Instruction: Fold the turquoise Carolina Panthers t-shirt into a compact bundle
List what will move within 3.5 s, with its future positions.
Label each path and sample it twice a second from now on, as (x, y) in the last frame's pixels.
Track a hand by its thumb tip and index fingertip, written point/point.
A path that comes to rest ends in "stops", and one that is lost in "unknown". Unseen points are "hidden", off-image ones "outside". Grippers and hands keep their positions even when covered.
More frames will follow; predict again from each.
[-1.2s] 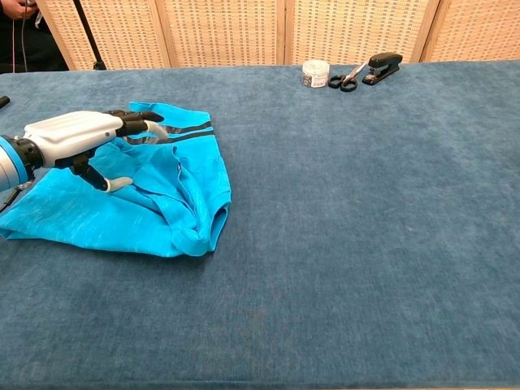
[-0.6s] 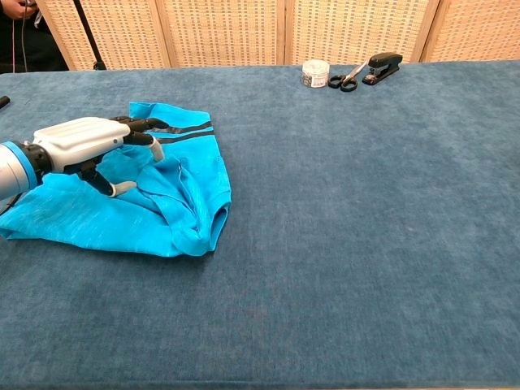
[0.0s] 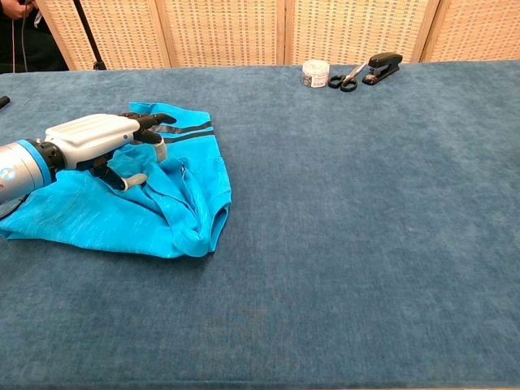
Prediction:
white and black robot hand: (146, 176)/(162, 161) (152, 161)/(164, 156) (158, 149)/(170, 148) (177, 137)/(188, 138) (201, 132)/(213, 136) (213, 141)/(228, 136) (193, 142)/(226, 90) (115, 99)/(137, 26)

